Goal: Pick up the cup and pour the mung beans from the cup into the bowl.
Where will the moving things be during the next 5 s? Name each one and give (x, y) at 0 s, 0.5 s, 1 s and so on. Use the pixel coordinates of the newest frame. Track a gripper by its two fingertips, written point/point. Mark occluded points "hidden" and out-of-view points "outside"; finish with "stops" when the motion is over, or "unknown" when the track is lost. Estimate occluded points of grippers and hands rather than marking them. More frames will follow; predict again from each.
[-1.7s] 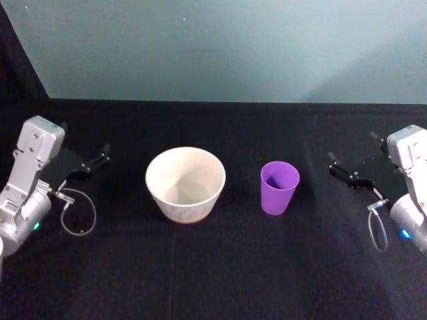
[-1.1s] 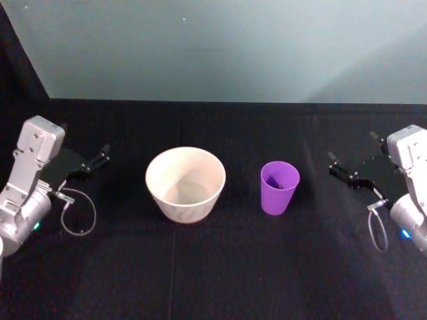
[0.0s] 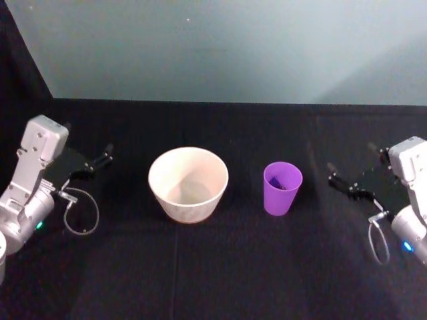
purple cup: (282, 188) (282, 188) (282, 188) (280, 188) (279, 188) (279, 183) (281, 169) (284, 141) stops
robot's right gripper: (327, 167)/(365, 146) (308, 198)/(345, 176) (277, 206)/(313, 184) (262, 195)/(297, 175) (256, 189)/(291, 169) (256, 184)/(287, 168) (260, 165)/(287, 150) (262, 134)/(291, 120) stops

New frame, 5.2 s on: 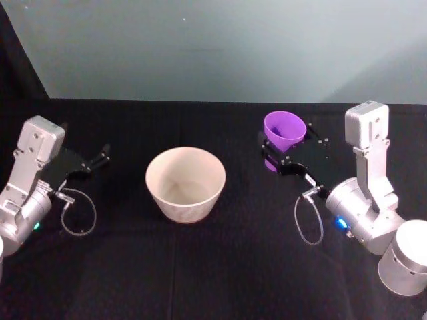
purple cup: (283, 141) (283, 141) (284, 141) (285, 141) (286, 141) (286, 141) (278, 133) (252, 123) (230, 129) (219, 139) (211, 142)
robot's right gripper: (262, 134)/(290, 121) (262, 134)/(290, 121) (262, 134)/(290, 121) (262, 134)/(290, 121) (262, 134)/(290, 121) (262, 134)/(290, 121) (253, 132)/(281, 113) (232, 132)/(253, 103) (214, 145)/(226, 113) (203, 152)/(206, 120) (198, 156)/(194, 126)

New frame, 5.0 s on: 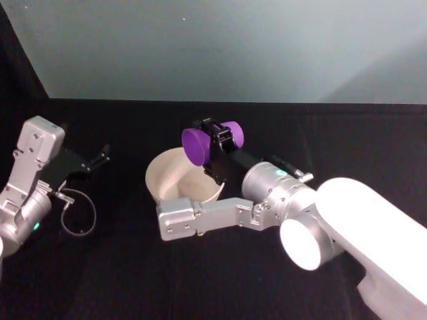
green mung beans: hidden (201, 159) (200, 160) (199, 162) (197, 165) (196, 168) (193, 176) (190, 183) (189, 186) stops
robot's right gripper: (198, 156)/(194, 126) (201, 157)/(194, 129) (201, 157)/(194, 130) (201, 160)/(193, 133) (201, 161)/(191, 135) stops

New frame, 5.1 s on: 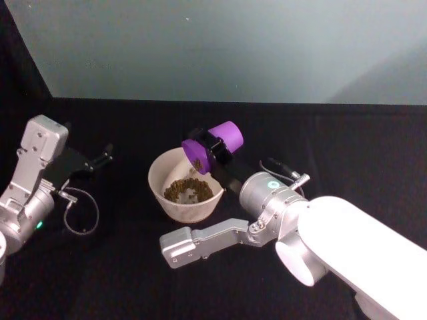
purple cup: (211, 146) (209, 146) (207, 145) (206, 145) (202, 146) (196, 149) (193, 149) (199, 135) (215, 109) (231, 92) (241, 85)
robot's right gripper: (200, 161)/(188, 137) (199, 161)/(186, 137) (199, 159)/(184, 137) (198, 160)/(181, 139) (200, 157)/(179, 142) (195, 159)/(169, 154) (195, 162)/(169, 157) (192, 146)/(171, 131) (205, 121)/(205, 90) (215, 101)/(234, 69) (222, 94)/(249, 67)

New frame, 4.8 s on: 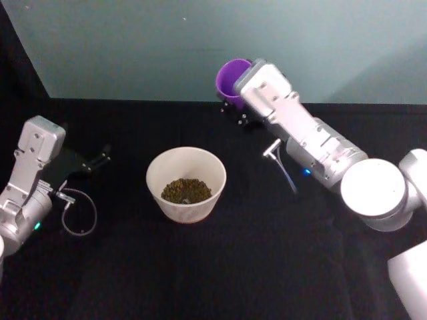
purple cup: (240, 85) (242, 85) (245, 90) (258, 114) (263, 134) (263, 152) (263, 162) (262, 168) stops
robot's right gripper: (222, 94)/(247, 65) (222, 94)/(248, 67) (225, 92)/(251, 64) (241, 115)/(267, 94) (244, 139)/(269, 123) (243, 152)/(267, 138) (243, 161)/(267, 146) (241, 164)/(274, 144) (241, 146)/(276, 126) (290, 120)/(329, 104) (310, 141)/(350, 125)

